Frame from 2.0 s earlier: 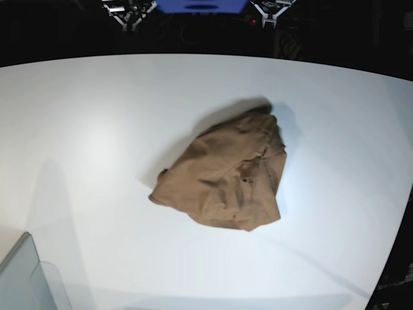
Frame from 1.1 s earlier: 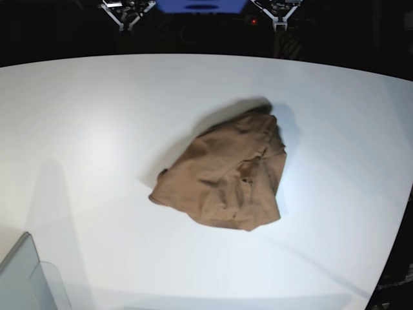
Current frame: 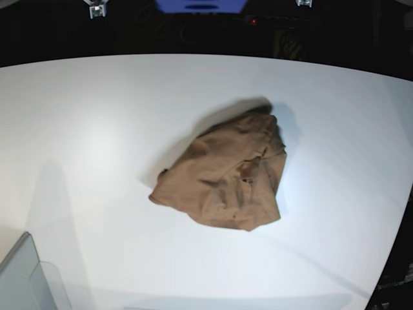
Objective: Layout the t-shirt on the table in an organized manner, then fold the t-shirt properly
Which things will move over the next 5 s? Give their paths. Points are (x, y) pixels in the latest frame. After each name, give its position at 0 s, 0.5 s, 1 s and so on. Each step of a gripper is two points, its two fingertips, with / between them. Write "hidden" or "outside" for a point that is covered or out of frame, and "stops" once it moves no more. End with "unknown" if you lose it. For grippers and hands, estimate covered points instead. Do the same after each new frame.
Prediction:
brown t-shirt: (228, 175) (228, 175) (228, 175) (228, 175) (228, 175) (228, 175) (228, 175) (226, 191) (192, 213) (173, 207) (227, 192)
robot's left gripper: outside (322, 7)/(322, 7) (313, 52)/(312, 52) (314, 95)/(287, 97) (303, 172)/(275, 175) (276, 176)/(251, 178) (255, 174)/(230, 174) (241, 229)/(239, 229) (168, 258)/(166, 258) outside (318, 210)/(317, 211)
robot's right gripper: (108, 1)/(107, 1) (84, 45)/(83, 45) (122, 80)/(117, 81) (133, 78)/(112, 81) (132, 76)/(111, 79) (129, 77)/(109, 80) (130, 77)/(110, 80) (130, 73)/(110, 76) (129, 67)/(110, 70) (129, 75)/(109, 77) (137, 82)/(117, 84)

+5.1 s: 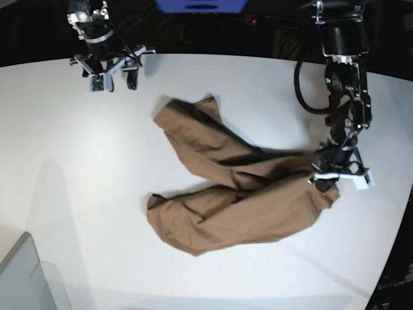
brown t-shirt: (237, 189) (268, 174) (275, 172) (283, 170) (285, 164) (270, 155) (259, 189) (235, 215) (223, 211) stops
robot's left gripper: (321, 194)/(321, 194) (347, 156)/(346, 157) (350, 137)/(349, 138) (350, 136)/(349, 136) (354, 134)/(353, 135) outside outside (337, 292)/(328, 296) (365, 247)/(343, 257) (370, 179)/(348, 187) (354, 184)/(332, 189)
robot's right gripper: (136, 85)/(116, 86) (170, 96)/(150, 100) (184, 113)/(165, 118) (203, 119)/(187, 125) (198, 143)/(195, 144) (157, 170)/(154, 171) (137, 234)/(134, 235) (122, 269)/(120, 268) (124, 240)/(103, 235) (131, 182)/(108, 178) (137, 156)/(115, 153)

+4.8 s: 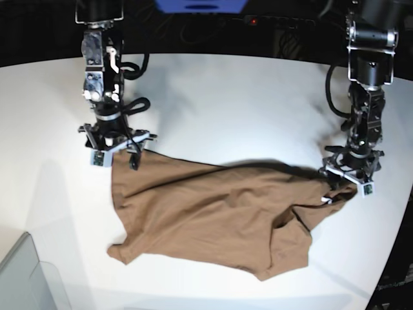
brown t-shirt: (223, 211) (225, 211) (217, 218) (207, 216) (197, 214) (203, 217) (209, 222) (205, 226) stops
robot's left gripper: (354, 180)/(331, 186) (343, 190)/(343, 190) (381, 239)/(381, 239) (341, 194)/(335, 196) (322, 182)/(296, 182) (307, 184)/(306, 184) (348, 240)/(347, 240) (325, 250)/(324, 251) (346, 243)/(326, 252) (301, 191)/(280, 194) (281, 207)/(260, 209)
robot's right gripper: (135, 166)/(113, 162) (130, 159)/(122, 158) (92, 199)/(91, 198) (77, 210)/(76, 209) (81, 203)/(80, 202) (85, 193)/(84, 193) (80, 197)/(79, 197) (86, 215)/(85, 215) (88, 219)/(87, 218) (89, 215)/(88, 215) (90, 207)/(90, 207)

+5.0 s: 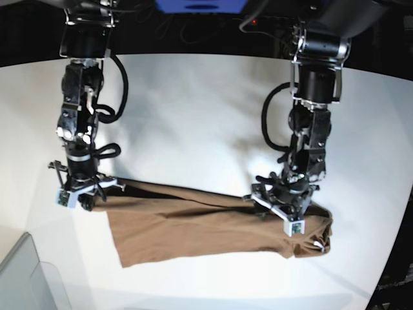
brown t-shirt: (205, 225) (205, 225) (206, 224) (207, 223) (217, 212) (227, 174) (220, 159) (219, 155) stops
robot's left gripper: (280, 208)/(258, 211) (278, 204)/(258, 207) (273, 208)/(264, 210) (274, 227)/(273, 227) (316, 166)/(315, 166) (299, 85)/(298, 85) (282, 61)/(281, 61) (287, 73)/(274, 78) (302, 66)/(288, 76) (358, 166)/(349, 178) (353, 196)/(348, 205)
robot's right gripper: (91, 207)/(90, 207) (90, 207)/(89, 206) (90, 202)/(89, 201) (92, 195)/(91, 195) (81, 207)/(80, 207) (75, 180)/(74, 179) (74, 161)/(60, 154) (87, 153)/(67, 146) (98, 152)/(78, 145) (101, 151)/(81, 145) (100, 153)/(81, 147)

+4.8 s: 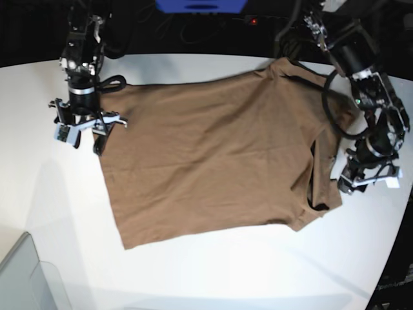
brown t-shirt: (218, 153) (218, 153) (218, 153) (218, 153) (218, 153) (218, 153) (213, 147) (209, 141) (208, 140) (208, 139) (207, 135)
robot's left gripper: (351, 175)/(343, 190) (338, 203)/(338, 203) (334, 207)/(334, 207) (340, 262)/(340, 262) (315, 238)/(314, 238) (339, 136)/(339, 136) (341, 108)/(341, 108) (339, 109)/(339, 109) (332, 133)/(332, 133) (352, 114)/(352, 114) (366, 125)/(366, 125)
robot's right gripper: (100, 152)/(81, 145) (102, 150)/(83, 144) (99, 153)/(80, 147) (98, 144)/(79, 139) (101, 150)/(83, 145) (126, 166)/(106, 163) (133, 163)/(114, 162) (107, 160)/(91, 157) (131, 170)/(114, 168) (121, 185)/(105, 180) (116, 188)/(100, 181)

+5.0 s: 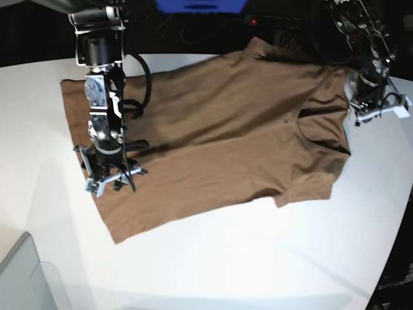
brown t-shirt: (206, 134) (215, 141) (224, 148) (226, 158) (221, 167) (220, 168) (204, 165) (183, 166) (176, 171) (170, 175) (188, 170)
robot's left gripper: (362, 120)/(362, 120) (340, 180)/(340, 180) (316, 183)/(316, 183) (329, 205)/(329, 205) (332, 194)/(332, 194) (337, 186)/(336, 186) (317, 139)/(317, 139) (302, 187)/(302, 187) (216, 223)/(216, 223) (232, 200)/(232, 200) (240, 136)/(240, 136)
robot's right gripper: (117, 186)/(101, 180) (116, 162)/(100, 156) (123, 141)/(106, 138) (115, 172)/(99, 169) (126, 177)/(108, 174) (218, 123)/(217, 124) (160, 157)/(158, 157) (115, 198)/(114, 198) (200, 123)/(198, 124) (161, 128)/(160, 128) (103, 162)/(102, 162)

